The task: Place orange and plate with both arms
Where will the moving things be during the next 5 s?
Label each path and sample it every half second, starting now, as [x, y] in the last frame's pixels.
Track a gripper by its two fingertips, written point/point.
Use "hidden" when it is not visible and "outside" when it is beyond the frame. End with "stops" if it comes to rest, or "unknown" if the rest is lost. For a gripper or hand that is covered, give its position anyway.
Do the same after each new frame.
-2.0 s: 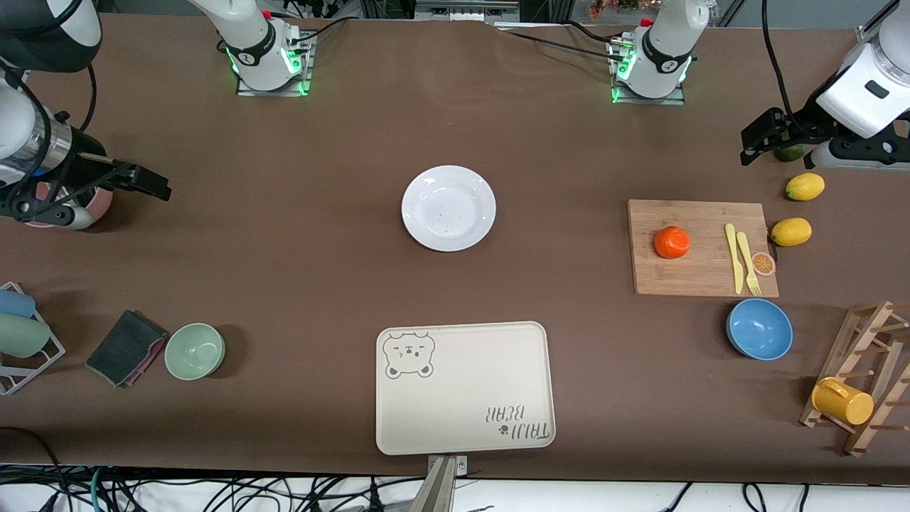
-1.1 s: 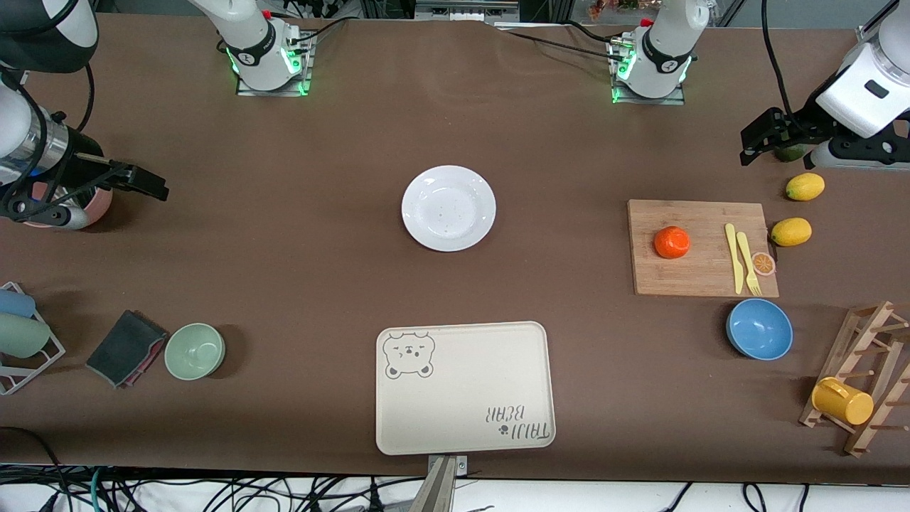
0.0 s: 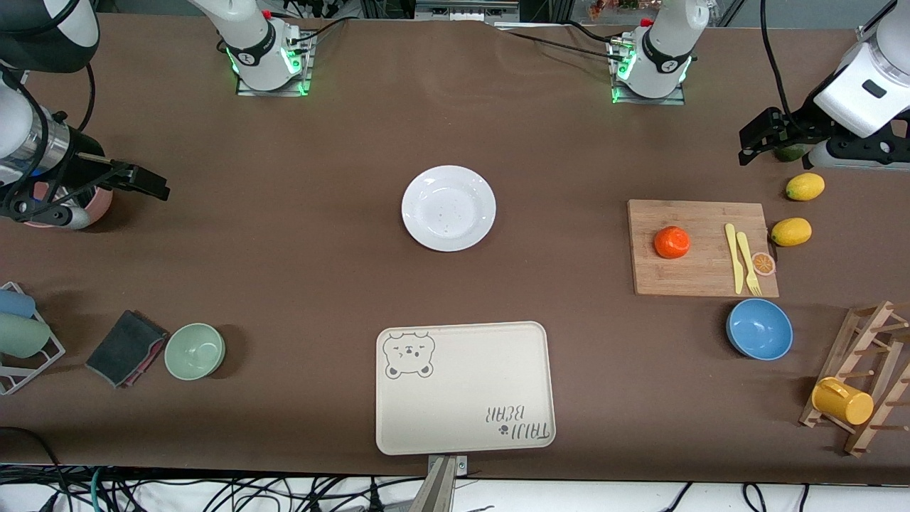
robot's left gripper: [743, 160]/[802, 163] [743, 160]/[801, 163] [743, 160]/[801, 163] [733, 151]/[791, 155] [715, 169]/[769, 174] [679, 195]/[728, 201] [670, 220]/[714, 227] [674, 233]/[713, 245] [661, 234]/[698, 247] [654, 237]/[689, 252] [656, 238]/[689, 254]

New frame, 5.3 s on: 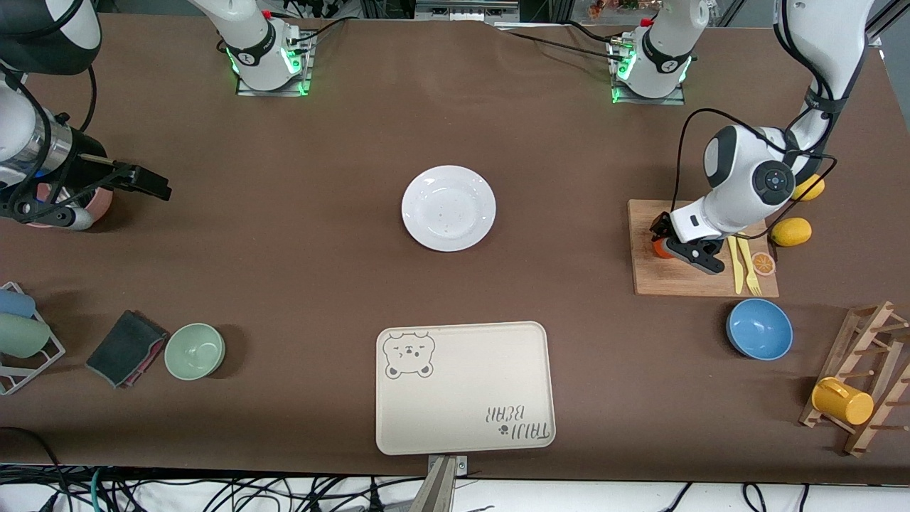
orange: [668, 243] [676, 248] [667, 251] [583, 249] hidden hidden hidden [454, 215] stops
robot's left gripper: [655, 239]/[683, 253] [665, 241]/[694, 257] [656, 249]/[690, 262] [554, 242]/[588, 243] [475, 214]/[507, 212] [442, 214]/[471, 210] [441, 220]/[476, 215] [490, 230]/[529, 222] [574, 237]/[619, 232] [669, 230]/[717, 224] [745, 196]/[799, 195]
robot's right gripper: [116, 186]/[166, 195] [116, 186]/[166, 195] [116, 186]/[166, 195] [117, 186]/[166, 195] [117, 186]/[166, 195] [117, 186]/[167, 195] [117, 186]/[167, 195] [134, 190]/[181, 198] [208, 201]/[244, 208] [282, 213]/[314, 218] [332, 203]/[361, 203]

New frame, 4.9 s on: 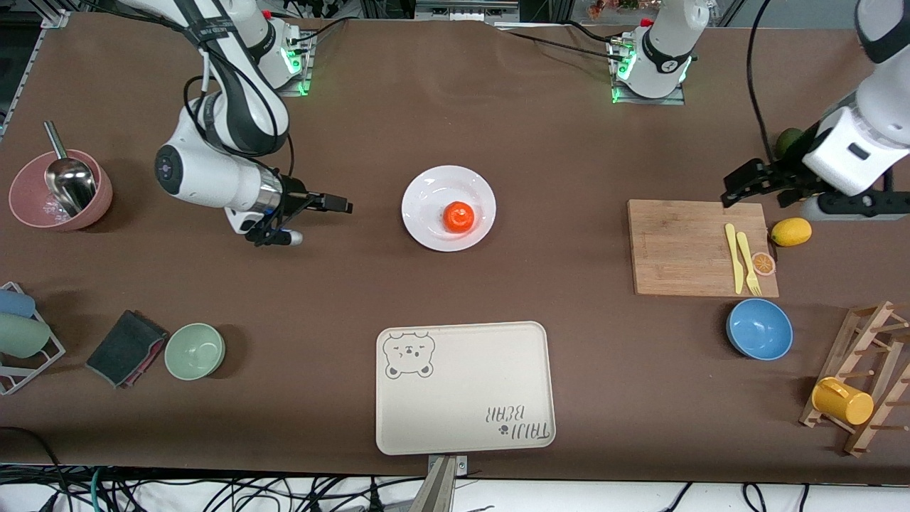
orange: [458, 216] [459, 215] [461, 215] [461, 215] [461, 215] [461, 215] [462, 215] [463, 218] [464, 220] [460, 228] [459, 237]
white plate: [448, 208] [448, 208] [448, 208] [448, 208] [448, 208] [450, 208] [451, 208] [452, 210] [452, 213] [448, 219] [447, 227]
robot's right gripper: [320, 206]/[350, 208] [350, 200]/[377, 195] [376, 203]/[404, 196] [396, 207]/[424, 200] [397, 207]/[424, 202] [403, 209]/[421, 205] [406, 211]/[413, 208] [409, 210]/[411, 210] [409, 213]/[411, 212] [405, 216]/[407, 215] [405, 219]/[407, 219]

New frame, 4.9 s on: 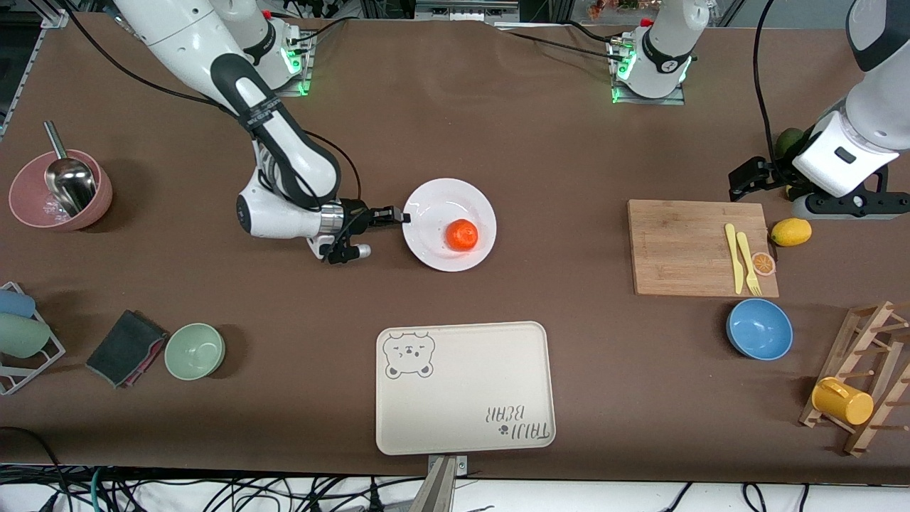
orange: [461, 235] [451, 253] [436, 296] [419, 342] [399, 381] [403, 397] [428, 402] [447, 402] stops
white plate: [449, 225] [435, 240] [423, 281] [410, 321] [396, 358] [402, 373] [425, 381] [444, 381] stops
robot's right gripper: [407, 219]/[408, 218] [389, 233]/[390, 233] [376, 271]/[377, 270] [364, 302]/[365, 302] [352, 335]/[353, 336] [361, 349]/[362, 349] [387, 352]/[387, 352] [408, 352]/[409, 353] [411, 353]/[413, 354] [397, 358]/[407, 365] [362, 344]/[382, 348]

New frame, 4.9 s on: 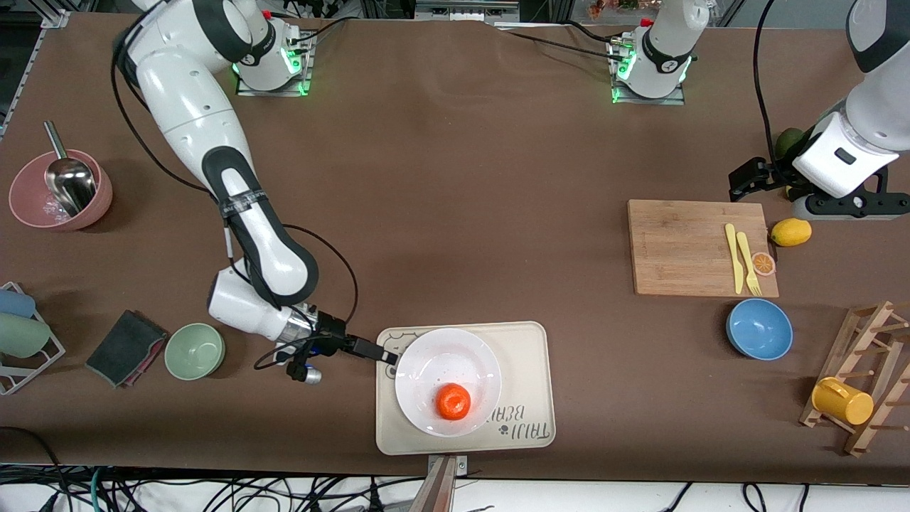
robot's right gripper: [377, 354]/[394, 359] [322, 304]/[349, 302] [235, 244]/[272, 238] [189, 182]/[235, 180] [146, 161]/[197, 162] [96, 163]/[148, 165] [84, 167]/[138, 172] stops

